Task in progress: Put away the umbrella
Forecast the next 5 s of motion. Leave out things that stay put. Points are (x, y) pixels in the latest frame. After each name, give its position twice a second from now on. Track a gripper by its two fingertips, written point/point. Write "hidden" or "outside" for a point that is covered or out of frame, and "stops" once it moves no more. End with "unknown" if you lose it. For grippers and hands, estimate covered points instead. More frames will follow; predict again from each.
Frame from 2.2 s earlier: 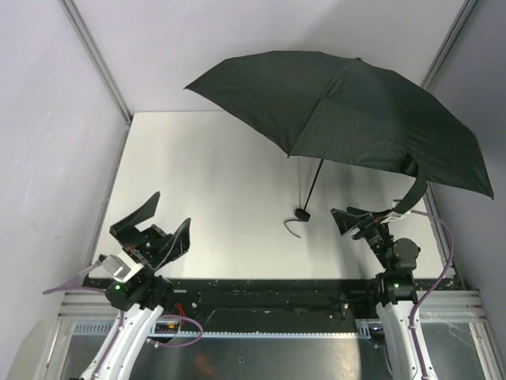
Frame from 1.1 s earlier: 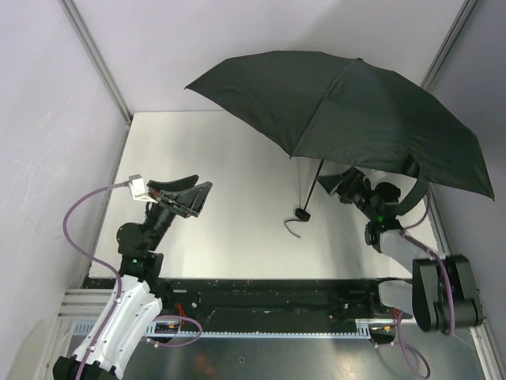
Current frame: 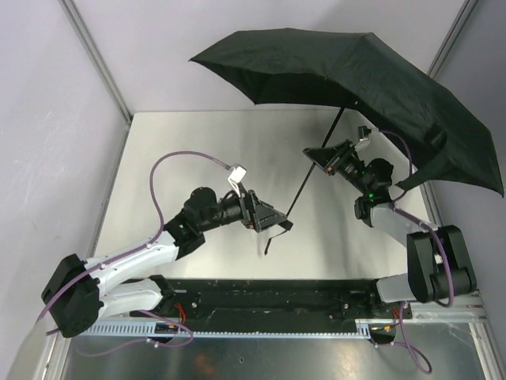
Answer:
black folding umbrella: (364, 97) (329, 108) (341, 114) (313, 100) (300, 95) (284, 94) (306, 101) (312, 103) (303, 101) (300, 98) (297, 94)
robot's left gripper: (274, 208)/(286, 216) (295, 231)/(296, 233) (282, 227)/(282, 227) (275, 225)/(275, 225) (264, 215)/(284, 224) (283, 221)/(291, 227) (284, 227)/(284, 227) (283, 230)/(283, 230) (286, 230)/(286, 230) (287, 229)/(287, 229) (287, 225)/(287, 225)
robot's right gripper: (304, 149)/(304, 150) (286, 174)/(286, 174) (267, 174)/(275, 175) (271, 165)/(283, 168) (266, 161)/(267, 161) (259, 164)/(259, 164) (275, 136)/(278, 139) (300, 100)/(302, 108) (311, 91)/(307, 97) (308, 90)/(305, 95) (300, 90)/(300, 91)

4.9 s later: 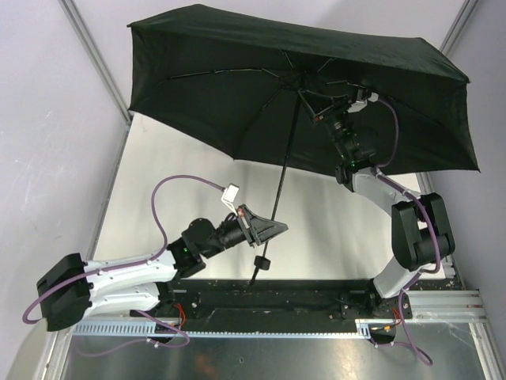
black folding umbrella: (296, 93) (300, 101) (297, 110) (292, 122) (287, 138) (283, 152) (297, 141) (321, 133) (320, 156) (312, 168) (305, 172)
robot's left gripper: (287, 226)/(287, 226) (282, 220)/(282, 220) (285, 232)/(285, 232) (286, 239)/(290, 240) (301, 240)/(302, 240) (286, 192)/(286, 192) (290, 218)/(295, 222) (257, 238)/(246, 270) (233, 139)/(251, 155) (241, 160)/(260, 163) (271, 148)/(282, 150)
robot's right gripper: (302, 89)/(301, 91) (297, 102)/(297, 103) (297, 123)/(297, 124) (287, 124)/(287, 124) (290, 119)/(291, 119) (269, 176)/(270, 176) (284, 160)/(285, 161) (311, 142)/(311, 140) (297, 170)/(297, 168) (292, 179)/(291, 177) (292, 182)/(291, 180)

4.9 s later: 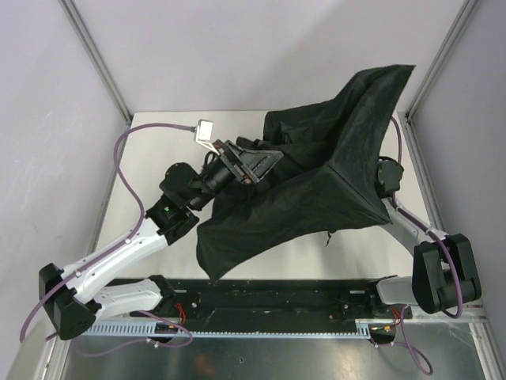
black folding umbrella: (308, 173) (296, 170) (291, 171) (286, 171) (282, 172) (306, 162) (305, 164) (295, 167) (310, 164) (315, 163) (305, 169)
robot's left gripper: (268, 151)/(281, 152) (271, 141)/(271, 141) (258, 142)/(258, 142) (263, 148)/(263, 148) (265, 145)/(268, 147) (217, 160)/(216, 170) (235, 184)/(236, 185) (276, 161)/(276, 161) (250, 183)/(249, 198) (285, 159)/(295, 171) (289, 159)/(306, 169)
robot's right gripper: (292, 182)/(291, 180) (292, 184)/(292, 166) (284, 207)/(293, 190) (278, 200)/(291, 182) (280, 182)/(283, 179) (305, 167)/(308, 164) (304, 171)/(306, 168) (290, 179)/(292, 176) (301, 173)/(304, 171) (300, 176)/(303, 174) (297, 180)/(300, 178)

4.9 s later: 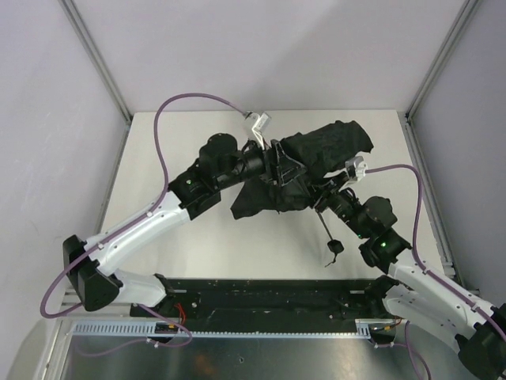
black folding umbrella: (304, 169) (315, 166) (321, 166) (319, 169) (322, 168) (324, 168) (327, 166) (314, 177) (298, 187) (303, 185) (303, 188)
robot's left gripper: (293, 159)/(306, 166) (252, 178)/(262, 188) (289, 198)/(303, 206) (298, 193)/(310, 200) (289, 192)/(299, 200) (297, 200)/(307, 206) (295, 196)/(295, 196) (258, 202)/(258, 202) (238, 199)/(247, 214) (240, 242)/(244, 243) (238, 217)/(248, 217)
robot's right gripper: (297, 181)/(300, 179) (309, 173)/(312, 172) (307, 177)/(310, 176) (307, 180)/(310, 180) (309, 181)/(312, 180) (309, 181)/(312, 180) (313, 178)/(317, 177) (312, 184)/(315, 182) (294, 198)/(297, 196) (304, 190)/(307, 188) (302, 194)/(305, 193)

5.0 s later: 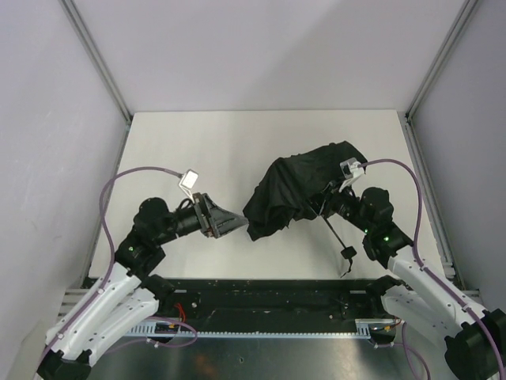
black folding umbrella: (303, 188) (304, 188) (303, 204) (303, 211) (303, 214) (304, 218) (305, 218) (302, 213) (295, 207) (291, 206) (289, 207)
robot's left gripper: (238, 216)/(248, 218) (253, 224)/(261, 215) (245, 238)/(247, 237) (251, 238)/(261, 227) (263, 234)/(263, 234) (244, 237)/(253, 237) (274, 199)/(282, 203) (290, 203)/(302, 208) (232, 185)/(238, 201) (251, 209)/(254, 220) (275, 198)/(275, 198)
robot's right gripper: (302, 194)/(305, 193) (302, 193)/(305, 192) (303, 213)/(306, 212) (305, 213)/(308, 212) (307, 212)/(309, 211) (312, 222)/(315, 221) (310, 222)/(313, 221) (308, 216)/(310, 215) (301, 207)/(302, 203) (301, 210)/(301, 205) (297, 214)/(297, 209)

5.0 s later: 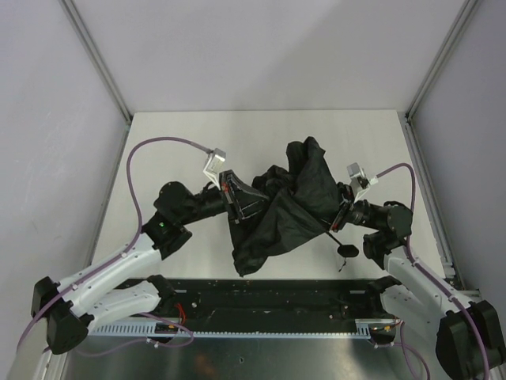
black folding umbrella: (289, 207) (288, 207) (287, 209) (287, 210) (286, 211) (288, 206) (292, 196) (295, 193) (293, 192) (291, 191) (289, 194)
robot's left gripper: (275, 198)/(275, 198) (255, 194)/(258, 210) (251, 187)/(260, 200) (263, 183)/(268, 196) (259, 193)/(263, 213) (259, 192)/(264, 211) (233, 179)/(241, 191) (278, 215)/(278, 215) (287, 196)/(287, 196) (259, 203)/(267, 215) (258, 203)/(263, 189)
robot's right gripper: (297, 214)/(297, 209) (297, 214)/(296, 210) (297, 216)/(296, 212) (295, 217)/(295, 213) (297, 214)/(296, 210) (297, 208)/(297, 205) (299, 199)/(301, 196) (301, 199)/(302, 196) (297, 205)/(297, 203) (300, 198)/(300, 196) (288, 203)/(290, 200)

